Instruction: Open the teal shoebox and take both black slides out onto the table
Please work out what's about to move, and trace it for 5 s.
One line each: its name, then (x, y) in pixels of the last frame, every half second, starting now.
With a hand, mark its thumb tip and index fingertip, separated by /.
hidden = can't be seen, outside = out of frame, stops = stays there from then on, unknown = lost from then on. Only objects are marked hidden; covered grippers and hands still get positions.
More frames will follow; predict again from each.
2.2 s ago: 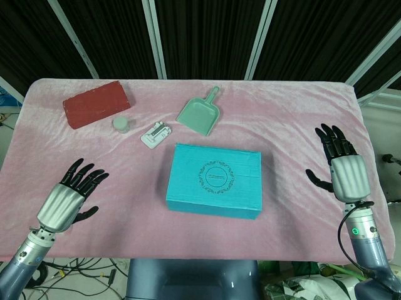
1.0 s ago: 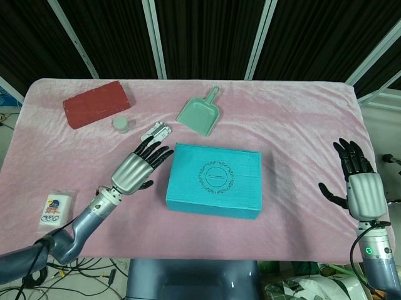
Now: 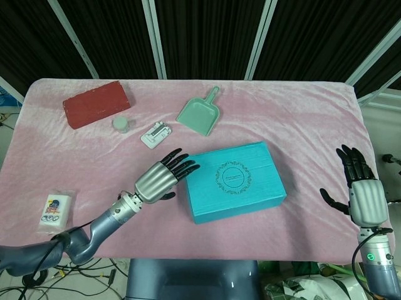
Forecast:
teal shoebox: (234, 182) (234, 182) (236, 182) (239, 180) (236, 170) (226, 152) (222, 148) stops
left robot hand: (175, 194)/(200, 166) (175, 188)/(199, 164) (186, 183)/(207, 164) (189, 175)/(203, 160) (183, 162)/(190, 144) (174, 147)/(176, 134) (165, 145)/(163, 130) (162, 153)/(158, 116) (197, 169)/(207, 130) (228, 188)/(246, 150) (236, 192)/(250, 155)
right robot hand: (321, 189)/(336, 149) (324, 191)/(341, 151) (328, 192)/(346, 153) (327, 193)/(345, 154) (324, 194)/(341, 154) (323, 195)/(338, 156) (322, 196)/(337, 156) (321, 197)/(335, 158) (322, 200)/(336, 161) (322, 204)/(336, 164) (323, 206)/(337, 167)

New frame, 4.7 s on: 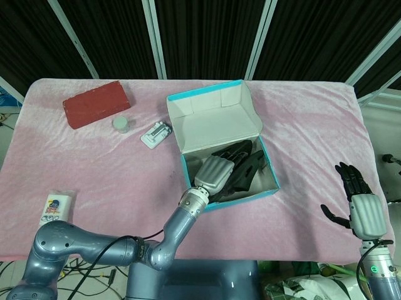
black slide sandal: (236, 178) (237, 178) (237, 176) (237, 179) (237, 181) (211, 173) (150, 166) (127, 161) (135, 159) stops
black slide sandal: (221, 167) (221, 167) (223, 167) (224, 167) (226, 170) (228, 173) stops
left robot hand: (232, 191)/(247, 154) (240, 193)/(253, 156) (245, 184)/(256, 154) (245, 184)/(253, 157) (240, 183)/(249, 157) (209, 175)/(222, 148) (146, 169)/(157, 141) (119, 167)/(122, 133) (97, 171)/(83, 129) (78, 178)/(61, 134) (77, 175)/(59, 132)
right robot hand: (321, 205)/(335, 166) (325, 207)/(339, 167) (332, 209)/(350, 170) (334, 210)/(353, 171) (334, 210)/(354, 171) (331, 208)/(349, 169) (323, 202)/(338, 162) (300, 189)/(305, 147) (251, 184)/(236, 153) (234, 182)/(216, 156) (237, 180)/(223, 151)

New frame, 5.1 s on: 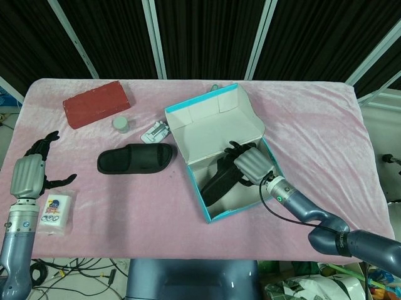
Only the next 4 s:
teal shoebox: (226, 152) (226, 152) (227, 155) (230, 159) (231, 160) (231, 160) (231, 160) (228, 160) (208, 164)
black slide sandal: (228, 173) (230, 175) (230, 179) (230, 182) (235, 170) (274, 149) (317, 147) (308, 153) (286, 152)
left robot hand: (76, 174)/(58, 131) (75, 175)/(56, 132) (73, 174)/(53, 131) (72, 174)/(51, 131) (73, 174)/(52, 131) (70, 178)/(48, 134) (71, 185)/(49, 140) (71, 189)/(49, 144) (69, 191)/(47, 147)
right robot hand: (237, 179)/(224, 151) (238, 179)/(228, 155) (239, 180)/(228, 159) (242, 179)/(228, 160) (252, 172)/(237, 148) (298, 158)/(285, 129) (343, 156)/(331, 129) (329, 157)/(318, 135) (308, 156)/(295, 133)

